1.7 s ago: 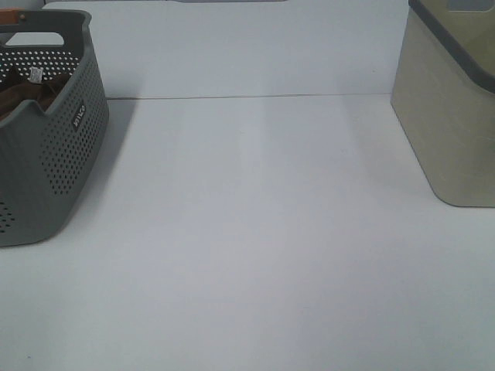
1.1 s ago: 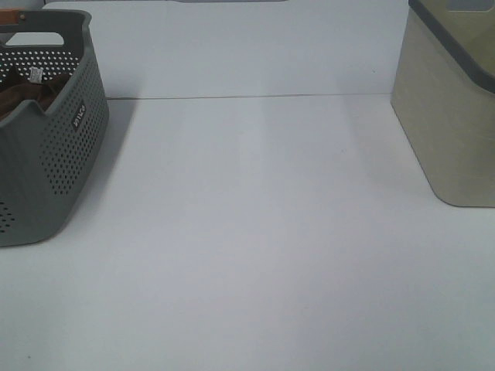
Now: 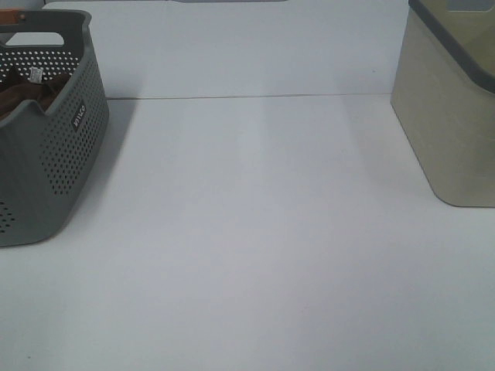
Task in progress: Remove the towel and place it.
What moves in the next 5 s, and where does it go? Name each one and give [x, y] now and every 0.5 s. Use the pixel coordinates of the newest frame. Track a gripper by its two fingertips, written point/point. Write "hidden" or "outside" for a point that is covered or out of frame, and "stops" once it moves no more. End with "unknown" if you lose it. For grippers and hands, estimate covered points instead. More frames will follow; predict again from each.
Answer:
left gripper: outside outside outside outside outside outside outside outside outside [17, 79]/[1, 80] [28, 91]/[8, 90]

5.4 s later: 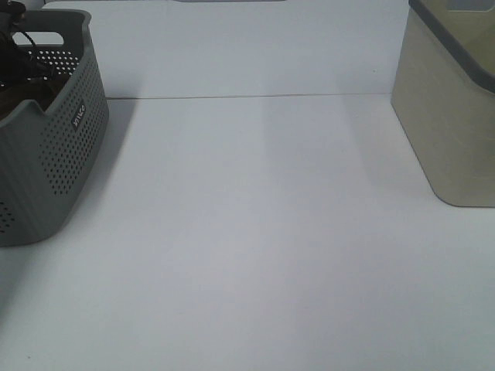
brown towel: [28, 97] [27, 93] [27, 75] [33, 55] [46, 46] [99, 55] [147, 63] [163, 66] [177, 63] [180, 62] [186, 62]
left gripper: [22, 90]/[17, 90] [20, 75]/[16, 75] [6, 39]/[2, 39] outside outside outside outside outside outside outside outside
right gripper: outside outside outside outside outside outside [461, 246]/[460, 238] [381, 97]/[381, 91] [353, 56]/[359, 46] [290, 105]/[320, 80] [291, 87]/[314, 72]

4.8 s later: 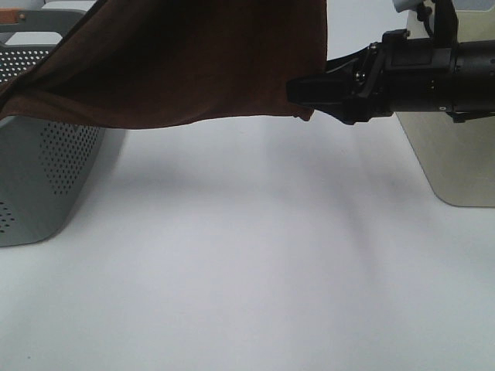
brown towel: [182, 61] [193, 63] [231, 67] [265, 72] [296, 80] [287, 85] [268, 76] [264, 55] [263, 56] [264, 69] [265, 82]
right gripper: [287, 91]/[321, 71] [298, 80]/[303, 74] [354, 87]/[357, 88] [425, 56]/[429, 59] outside outside outside outside outside outside [384, 22]/[389, 22]

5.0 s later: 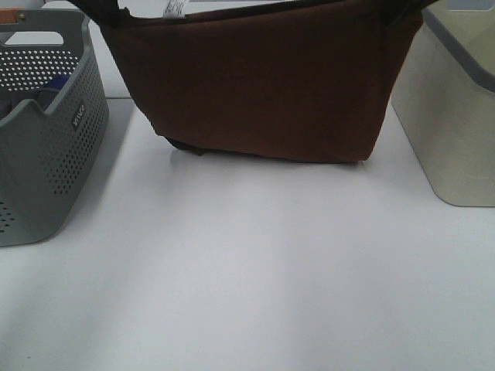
brown towel: [265, 82] [274, 145] [261, 204] [265, 245] [264, 260] stops
left gripper: [115, 24]/[110, 25] [99, 150]/[92, 150] [67, 258]/[59, 257] [64, 333]/[56, 332] [66, 363]/[45, 361] [69, 369]/[30, 365] [71, 347]/[40, 336] [117, 189]/[52, 173] [123, 128]/[73, 123] [174, 112]/[134, 108] [192, 120]/[156, 116]
right gripper: [384, 22]/[389, 22] [420, 143]/[425, 146] [442, 280]/[449, 282] [470, 337]/[476, 339] [473, 357]/[489, 363] [457, 348]/[493, 358] [440, 301]/[491, 310] [411, 165]/[463, 171] [377, 96]/[421, 100] [343, 99]/[376, 100] [333, 122]/[361, 120]

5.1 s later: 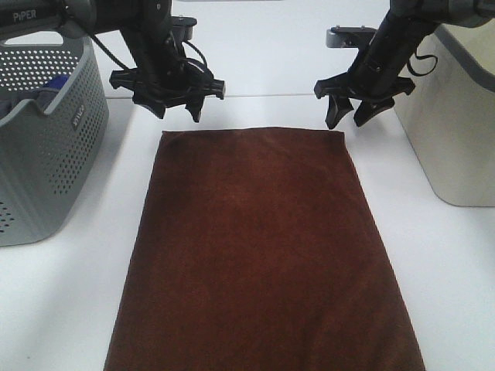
brown towel: [261, 263] [262, 263] [263, 263] [263, 263] [263, 263] [263, 262] [259, 254] [253, 235] [251, 231] [252, 234] [254, 237]
left gripper: [196, 122]/[161, 118] [182, 117]/[147, 115] [184, 117]/[148, 116] [186, 137]/[152, 136] [187, 144]/[159, 146] [179, 142]/[176, 142] [179, 118]/[176, 117] [185, 87]/[181, 86] [190, 76]/[183, 79] [193, 76]/[184, 84] [197, 76]/[184, 89]
right gripper: [330, 128]/[358, 126] [330, 141]/[355, 137] [340, 144]/[345, 143] [339, 144]/[344, 143] [339, 145]/[344, 143] [339, 143]/[344, 142] [338, 124]/[343, 122] [335, 91]/[340, 90] [331, 79]/[341, 79] [327, 79]/[343, 79] [323, 79]/[346, 80]

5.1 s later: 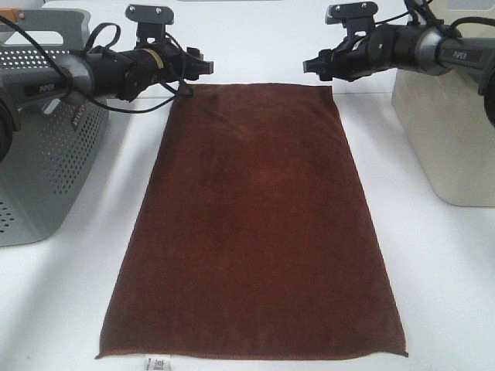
left gripper: [197, 76]/[184, 90] [191, 39]/[169, 40] [150, 2]/[146, 1] outside outside outside outside outside outside outside outside
right gripper: [323, 79]/[346, 80] [330, 36]/[360, 34] [355, 6]/[391, 5] outside [460, 124]/[493, 135] outside outside outside outside outside outside

